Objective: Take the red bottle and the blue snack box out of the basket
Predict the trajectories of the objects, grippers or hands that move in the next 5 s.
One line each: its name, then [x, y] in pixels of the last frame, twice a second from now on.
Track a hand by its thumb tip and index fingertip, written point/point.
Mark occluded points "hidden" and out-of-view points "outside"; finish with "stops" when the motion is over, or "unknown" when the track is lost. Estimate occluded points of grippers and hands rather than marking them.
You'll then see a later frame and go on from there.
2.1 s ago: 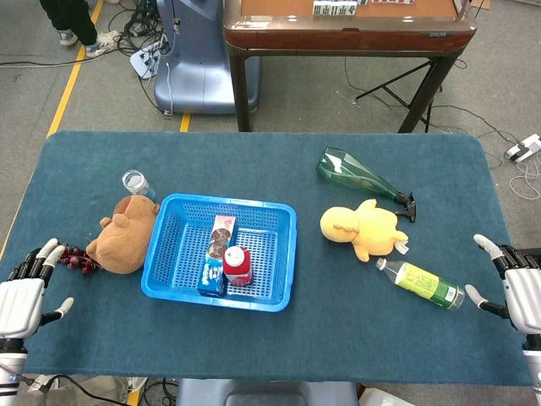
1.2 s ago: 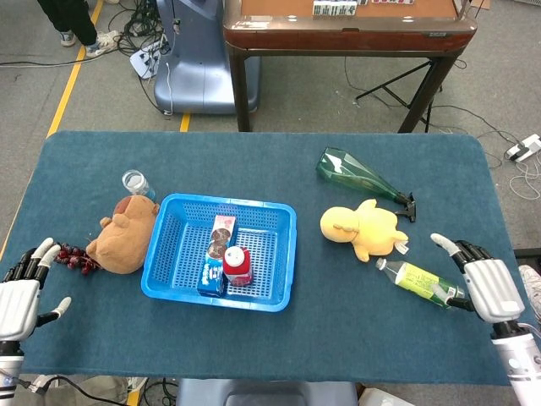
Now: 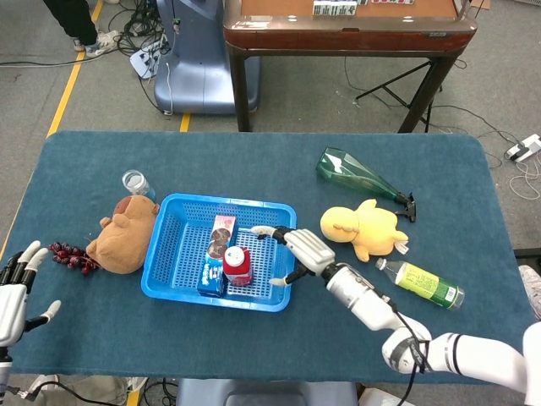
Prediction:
red bottle with white cap: [238, 266] [238, 266] [235, 245] [290, 182] [313, 171] [305, 183] [301, 186] stops
left robot hand: [59, 302]/[46, 250] [52, 304]/[38, 251] [47, 305]/[32, 253] [55, 304]/[41, 252] [56, 306]/[43, 253] [55, 306]/[41, 253] [57, 302]/[45, 250] [83, 291]/[80, 241] [149, 276]/[166, 237] [186, 271]/[214, 241] [189, 267]/[225, 242]
right robot hand: [270, 281]/[252, 229] [240, 284]/[221, 235] [228, 256]/[221, 223] [283, 194]/[281, 156] [304, 177]/[306, 145] [298, 187]/[301, 153] [306, 188]/[312, 134] [340, 188]/[347, 127] [390, 210]/[401, 144] [401, 221]/[415, 153] [408, 223]/[424, 156]

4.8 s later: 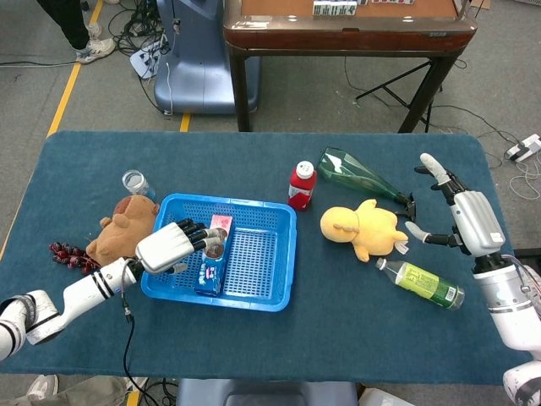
blue and pink snack box: [214, 255] [214, 255] [214, 255] [215, 256] [217, 255] [209, 235] [161, 205] [104, 191] [77, 187] [77, 184] [91, 188]
left robot hand: [187, 266]/[221, 239] [193, 270]/[231, 247] [196, 269]/[237, 244] [199, 270]/[238, 249] [199, 272]/[231, 255] [192, 258]/[218, 233] [150, 231]/[167, 199] [104, 215]/[112, 180] [85, 208]/[88, 170] [88, 202]/[90, 164] [91, 205]/[92, 164]
right robot hand: [407, 223]/[422, 156] [410, 223]/[427, 156] [414, 221]/[433, 154] [418, 219]/[439, 152] [421, 217]/[443, 149] [419, 216]/[443, 149] [420, 218]/[444, 151] [423, 219]/[448, 152] [426, 221]/[450, 154] [429, 222]/[454, 155] [430, 222]/[456, 155]

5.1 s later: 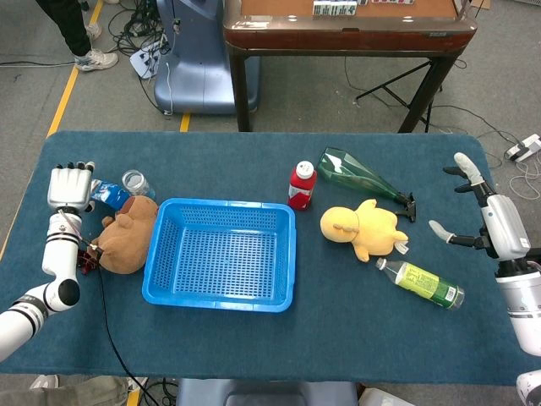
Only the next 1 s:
left robot hand: [92, 206]/[92, 164] [115, 206]/[115, 163] [98, 239]/[96, 186]
right robot hand: [430, 222]/[456, 155] [438, 224]/[461, 162] [454, 243]/[462, 190]

